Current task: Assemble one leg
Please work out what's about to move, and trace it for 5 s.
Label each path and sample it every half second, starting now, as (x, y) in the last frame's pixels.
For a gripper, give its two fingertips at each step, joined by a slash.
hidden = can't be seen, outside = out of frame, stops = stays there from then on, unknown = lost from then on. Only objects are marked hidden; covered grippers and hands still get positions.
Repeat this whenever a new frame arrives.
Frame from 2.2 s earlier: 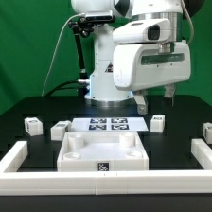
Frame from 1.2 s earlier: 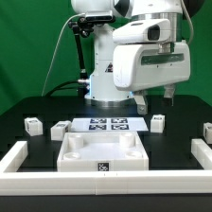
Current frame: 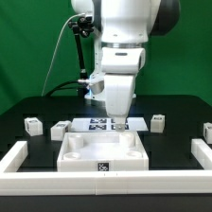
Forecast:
white square tabletop: (103, 152) (103, 152) (103, 152) (101, 154) (100, 154) (112, 155) (128, 156) (142, 157) (158, 159) (162, 159) (162, 159)
gripper: (121, 130)/(124, 119) (101, 141)/(102, 127) (99, 149)/(101, 134) (99, 143)/(100, 139) (100, 142)/(100, 140) (110, 142)/(110, 141) (121, 144)/(120, 142) (135, 145)/(135, 143) (149, 146)/(149, 145) (152, 146)/(151, 145) (153, 151)/(150, 141)

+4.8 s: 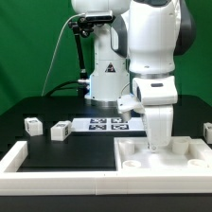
gripper: (153, 149)/(150, 143) (154, 153)/(149, 139) (156, 137)/(153, 125) (163, 128)/(163, 118) (159, 126)/(175, 118) (177, 123)/(203, 118) (189, 120)/outside (188, 119)/outside (191, 121)/outside (194, 125)/outside (199, 131)/outside

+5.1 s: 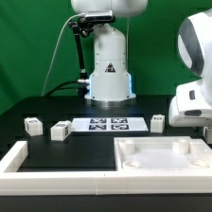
white table leg with tags: (210, 133) (210, 133) (210, 133) (208, 122) (204, 112) (209, 106) (210, 100) (210, 105) (210, 108) (208, 112) (202, 115)
gripper: (199, 131)/outside (197, 132)/outside (205, 132)/outside (202, 123)/outside (197, 111)/(210, 111) (201, 108)/outside outside (210, 102)/outside outside (197, 115)/outside (193, 118)/(208, 117)

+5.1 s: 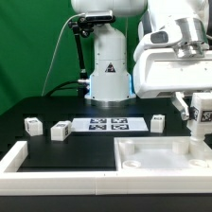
white square tabletop: (162, 159) (162, 159) (160, 158) (158, 157) (154, 157) stops
white table leg with tags: (201, 116) (200, 127) (199, 136) (198, 143) (193, 143) (190, 143) stops
gripper: (193, 118)/(208, 117) (191, 129)/(206, 128) (193, 139)/(208, 137) (189, 145)/(204, 144) (183, 146)/(199, 144) (173, 148)/(208, 145) (174, 141)/(209, 138) (175, 130)/(210, 126) (176, 137)/(210, 129) (173, 142)/(209, 133) (183, 139)/(199, 135)

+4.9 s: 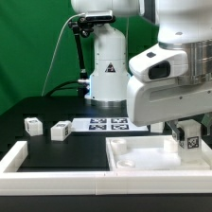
white square tabletop: (154, 157) (156, 157) (160, 157) (161, 157) stops
white table leg with tags: (190, 142) (193, 143) (196, 144) (198, 144) (198, 144) (198, 144) (198, 144) (198, 144) (198, 145) stops
gripper: (183, 139)/(199, 135) (184, 138)/(202, 138) (189, 137)/(205, 141) (191, 136)/(203, 142) (183, 134)/(210, 145) (181, 137)/outside (179, 143)/outside (187, 143)/(207, 139) (188, 142)/(205, 141) (190, 141)/(206, 144) (193, 140)/(201, 146)

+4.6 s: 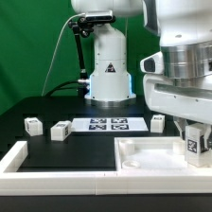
gripper: (190, 141)/(205, 145) (192, 141)/(200, 147) (192, 136)/(208, 148) (184, 138)/outside (181, 142)/outside (178, 145)/outside (188, 144)/(205, 142) (189, 143)/(207, 145) (193, 141)/(205, 147) (196, 141)/(202, 147) (193, 137)/(206, 151)

